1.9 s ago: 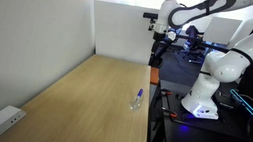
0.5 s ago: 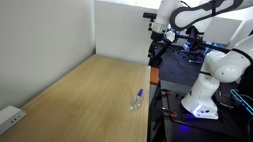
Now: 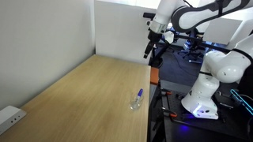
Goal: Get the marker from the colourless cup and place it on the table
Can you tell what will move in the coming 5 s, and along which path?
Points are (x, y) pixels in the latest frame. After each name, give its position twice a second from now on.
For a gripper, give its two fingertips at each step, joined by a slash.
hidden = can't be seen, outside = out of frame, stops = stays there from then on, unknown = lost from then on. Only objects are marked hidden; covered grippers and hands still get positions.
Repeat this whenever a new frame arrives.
gripper: (148, 52)/(145, 58) (144, 53)/(140, 58) (142, 56)/(135, 60) (138, 60)/(128, 63) (134, 60)/(123, 62) (134, 59)/(123, 60) (136, 54)/(124, 51) (142, 60)/(129, 57) (145, 66)/(132, 63) (145, 75)/(131, 73) (145, 79)/(131, 78)

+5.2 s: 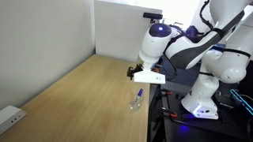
gripper: (145, 80)/(131, 79) (146, 81)/(132, 80) (149, 86)/(135, 84) (148, 87)/(135, 84) (149, 91)/(136, 87) (149, 92)/(136, 88) (147, 91)/(137, 88) (146, 92)/(137, 89) (144, 92)/(140, 91) stops

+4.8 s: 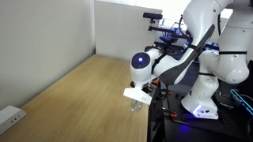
blue-capped marker: (138, 99) (137, 99) (136, 96) (137, 94) (137, 91) (138, 87) (134, 83) (131, 80) (129, 80) (129, 87) (129, 92)
gripper: (142, 93)/(139, 92) (142, 94)/(139, 93) (142, 88)/(139, 87) (143, 85)/(140, 84) (144, 82)/(141, 81) (145, 79)/(141, 77) (142, 76)/(139, 74) (137, 74)/(135, 73) (135, 75)/(133, 73) (135, 75)/(132, 73) (137, 77)/(129, 71)

